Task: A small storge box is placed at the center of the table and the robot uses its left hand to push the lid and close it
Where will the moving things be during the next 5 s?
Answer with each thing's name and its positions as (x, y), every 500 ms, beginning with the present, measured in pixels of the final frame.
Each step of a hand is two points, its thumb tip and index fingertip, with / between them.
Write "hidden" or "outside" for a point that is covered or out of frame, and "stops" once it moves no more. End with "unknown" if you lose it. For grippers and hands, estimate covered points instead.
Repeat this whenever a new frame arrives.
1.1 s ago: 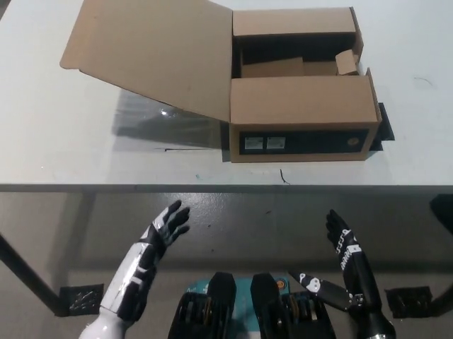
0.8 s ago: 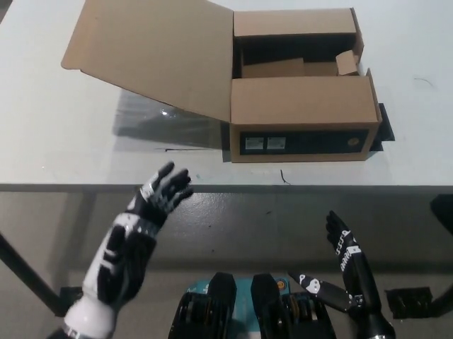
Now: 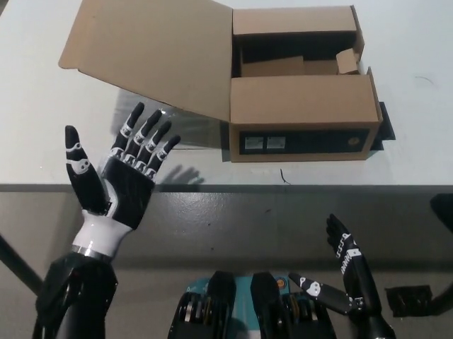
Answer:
brown cardboard box lid: (156, 51) (156, 51) (155, 46) (163, 46) (217, 34) (288, 41) (312, 63) (311, 59) stops
left robot hand: (70, 127)/(141, 104) (77, 127)/(148, 113) (86, 88)/(152, 83) (104, 59)/(161, 62) (127, 0)/(186, 3) (221, 9)/(254, 10) (295, 53)/(293, 54) (305, 90)/(301, 56) (255, 152)/(262, 98) (194, 226)/(199, 183) (166, 247)/(173, 215)
right robot hand: (290, 275)/(332, 215) (290, 274)/(333, 214) (290, 273)/(334, 213) (291, 271)/(334, 211) (290, 269)/(333, 208) (290, 268)/(334, 208) (292, 268)/(334, 208) (292, 269)/(334, 207) (291, 267)/(333, 204) (289, 263)/(331, 201) (287, 262)/(330, 201)

